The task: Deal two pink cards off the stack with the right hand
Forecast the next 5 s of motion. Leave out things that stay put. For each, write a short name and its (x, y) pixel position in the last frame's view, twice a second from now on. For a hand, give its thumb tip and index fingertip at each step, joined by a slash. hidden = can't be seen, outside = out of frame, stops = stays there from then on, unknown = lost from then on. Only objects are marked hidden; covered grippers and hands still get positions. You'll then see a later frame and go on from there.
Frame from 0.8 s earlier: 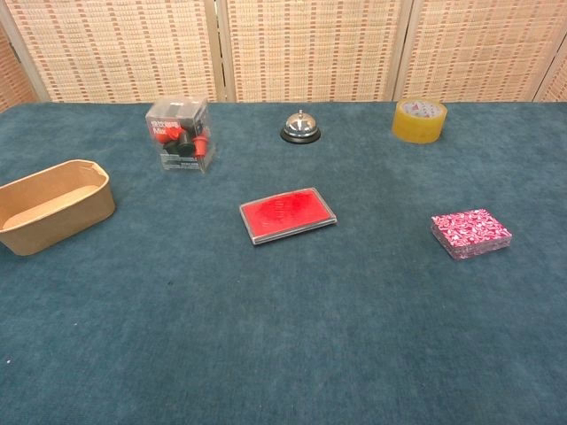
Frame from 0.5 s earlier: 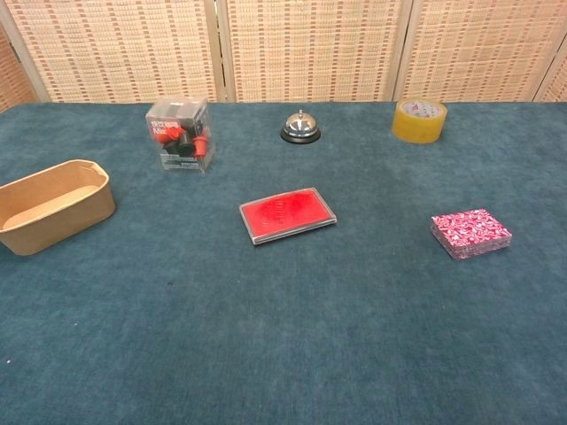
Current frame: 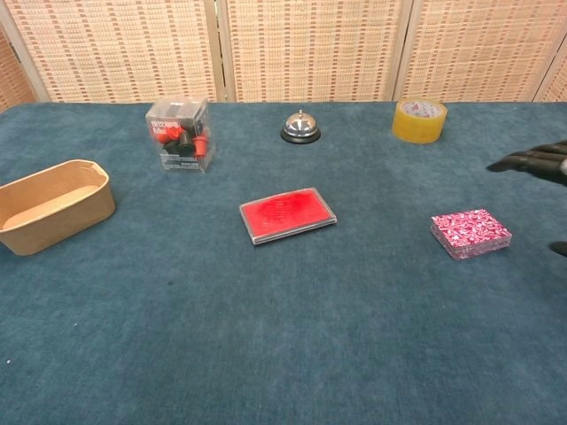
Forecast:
pink patterned card: (471, 228) (471, 228) (472, 229) (472, 229) (473, 223) (462, 234) (445, 283) (437, 306) stops
right robot hand: (550, 246)/(488, 168) (505, 247)/(453, 187) (483, 249)/(443, 204) (479, 249)/(448, 214) (478, 242)/(449, 207) (468, 256)/(433, 218) (462, 302)/(416, 261) (470, 314)/(408, 260) (484, 286)/(414, 221) (486, 249)/(436, 197) (477, 248)/(437, 213)

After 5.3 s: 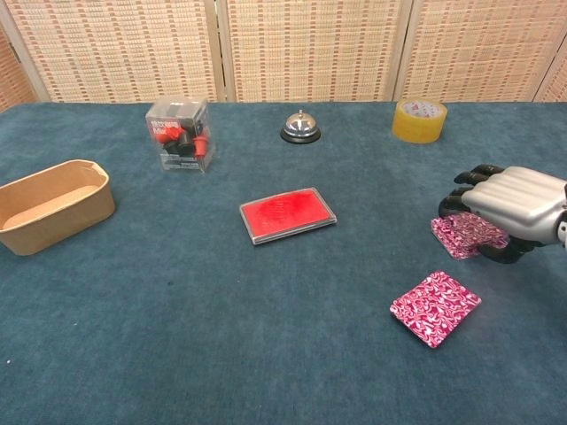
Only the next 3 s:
pink patterned card: (470, 233) (470, 233) (469, 229) (444, 230) (389, 253) (377, 260) (377, 260)
right robot hand: (478, 248)/(442, 216) (479, 250)/(445, 218) (476, 249)/(444, 214) (448, 251)/(414, 214) (392, 274)/(360, 237) (396, 276)/(343, 216) (489, 250)/(434, 167)

